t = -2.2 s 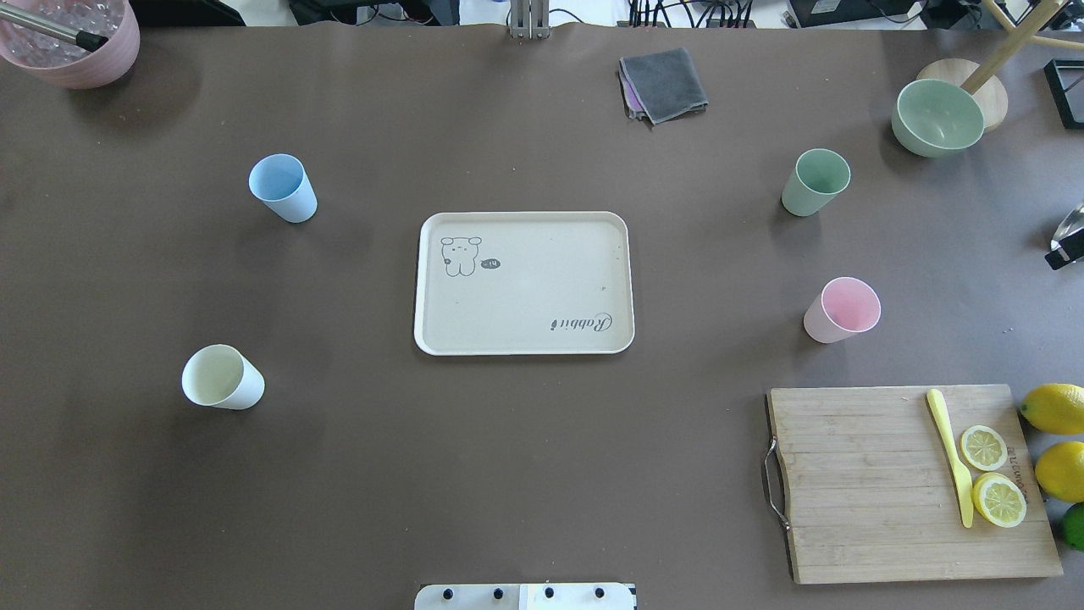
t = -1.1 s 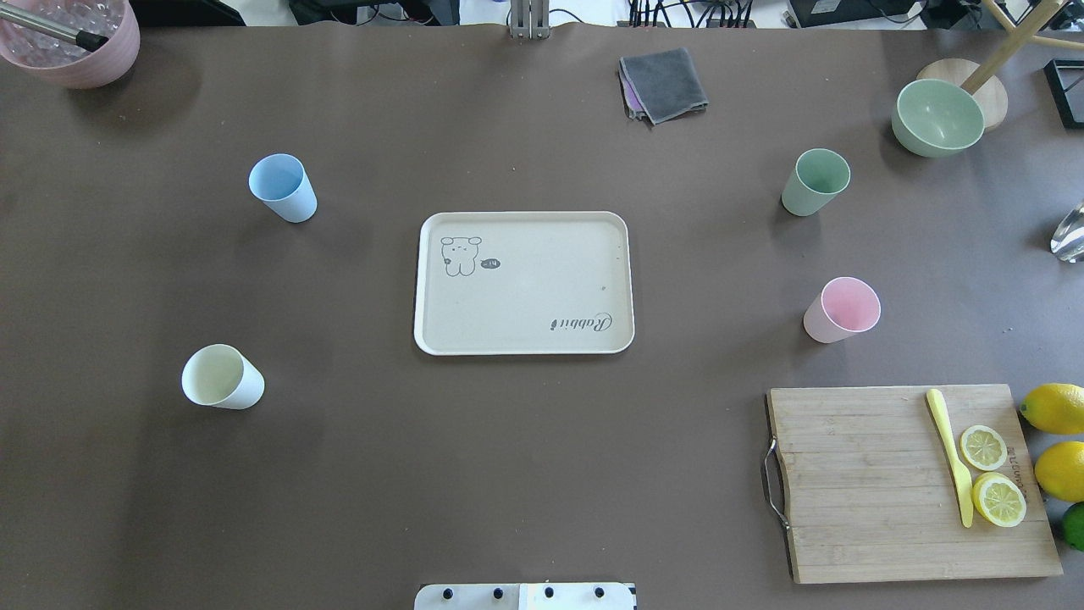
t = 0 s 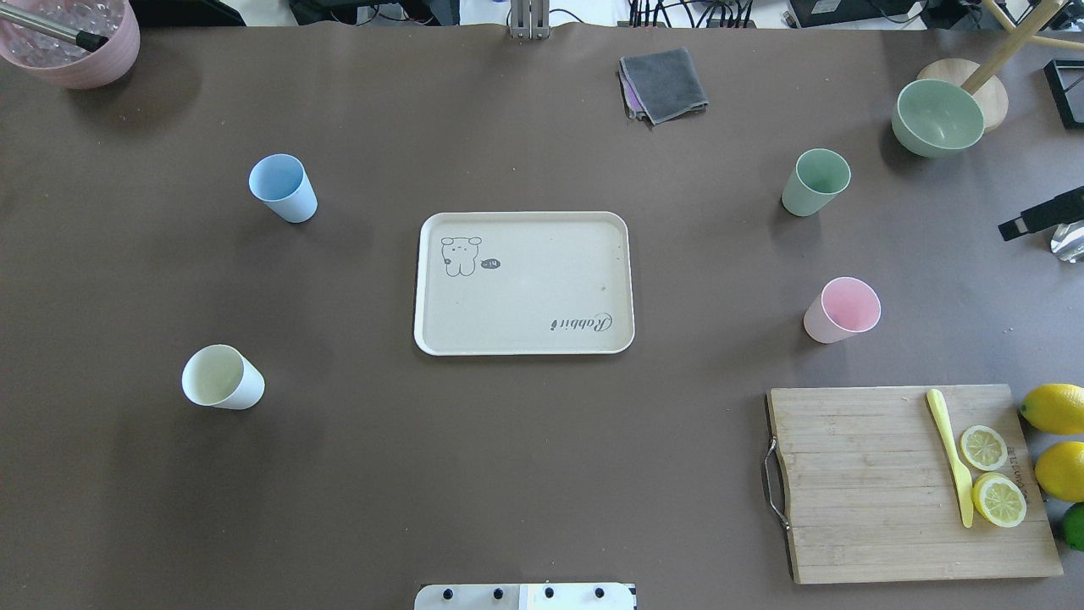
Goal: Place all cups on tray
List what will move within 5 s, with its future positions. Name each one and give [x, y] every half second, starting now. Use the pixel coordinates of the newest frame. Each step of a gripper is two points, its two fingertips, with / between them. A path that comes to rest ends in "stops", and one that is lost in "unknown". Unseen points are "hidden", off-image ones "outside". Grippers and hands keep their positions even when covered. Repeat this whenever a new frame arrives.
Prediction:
pink cup: [842, 310] [842, 310] [842, 310] [843, 310] [833, 307] [779, 294] [670, 287] [608, 306] [590, 316] stops
cream cup: [222, 376] [222, 376] [222, 376] [222, 376] [222, 376] [222, 376] [222, 376] [234, 373] [285, 348] [366, 302] [408, 291]
robot's left gripper: outside [9, 282]/[73, 278] [55, 284]/[119, 277] [58, 284]/[122, 275] [58, 291]/[123, 281] [88, 333]/[153, 328] [138, 364]/[196, 363] [192, 373]/[224, 372] [236, 359]/[238, 359] [333, 304]/[335, 304] [410, 277]/[412, 276]
robot's right gripper: [1005, 234]/[1053, 219] [852, 268]/[904, 257] [837, 290]/[882, 279] [859, 313]/[897, 300] [860, 316]/[867, 313] [801, 290]/[803, 289] [690, 283]/[692, 283] [623, 304]/[626, 304] [605, 308]/[618, 306] [663, 233]/[712, 227] [788, 177]/[842, 165]

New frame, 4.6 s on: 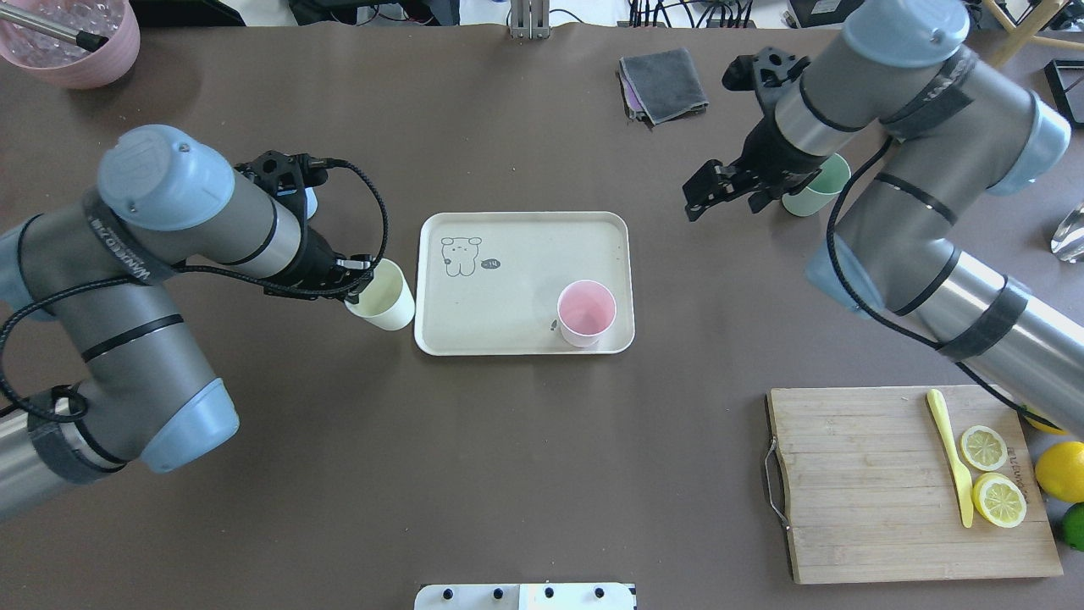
cream cup: [379, 295] [413, 291] [447, 287] [464, 285] stops
green cup: [815, 181] [815, 181] [815, 181] [819, 185] [804, 180] [752, 190] [679, 218] [606, 245] [569, 259] stops
blue cup: [283, 188] [283, 188] [283, 188] [283, 188] hidden hidden hidden [283, 188] [283, 188] [286, 189] [330, 172]
robot's left gripper: [348, 297]/[350, 297] [419, 276]/[421, 276] [437, 280]/[449, 278] [412, 279]/[472, 268] [373, 262]/[439, 255] [215, 222]/[285, 233] [185, 201]/[249, 208] [216, 190]/[274, 193] [222, 187]/[271, 189] [250, 193]/[260, 194] [290, 164]/[292, 164]
robot's right gripper: [686, 219]/[739, 212] [801, 174]/[855, 162] [831, 183]/[885, 172] [837, 186]/[877, 180] [836, 177]/[840, 176] [763, 165]/[766, 165] [636, 230]/[639, 230] [608, 257]/[612, 257] [579, 251]/[629, 249] [577, 233]/[637, 231] [606, 201]/[666, 202]

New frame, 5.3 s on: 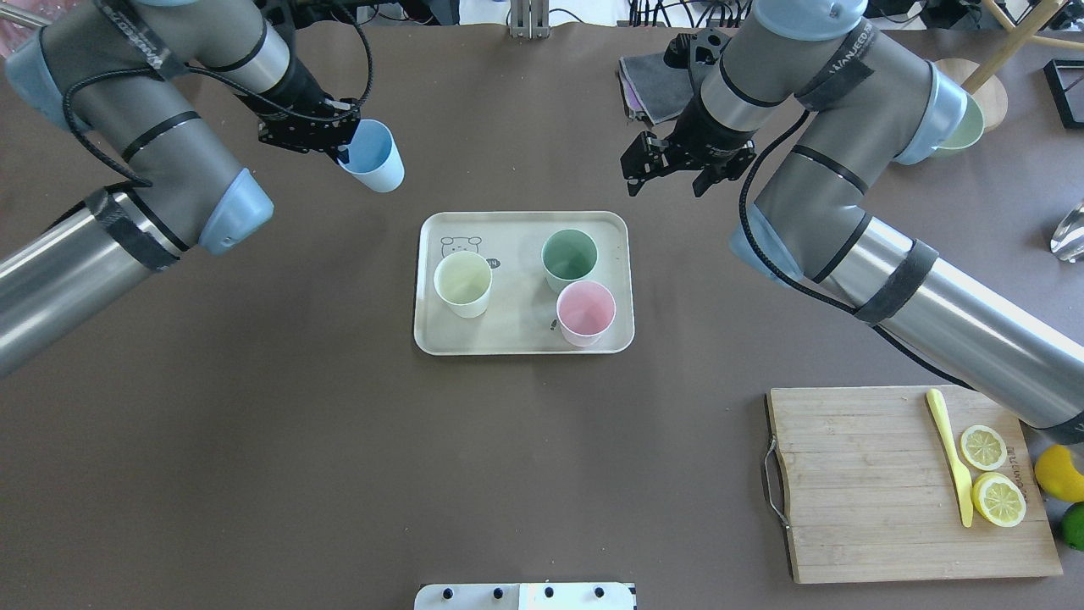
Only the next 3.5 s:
blue cup: [369, 154] [435, 207] [462, 228] stops
robot's left gripper: [342, 159]/[344, 159] [420, 209]/[422, 209] [439, 233]/[444, 232] [336, 181]/[387, 176] [93, 149]/[160, 164] outside outside outside
robot's right gripper: [633, 191]/[693, 191] [694, 179]/[751, 174] [707, 177]/[764, 172] [735, 158]/[793, 154] [851, 143]/[907, 135] [993, 165]/[1047, 152] [1055, 178]/outside [1071, 178]/outside

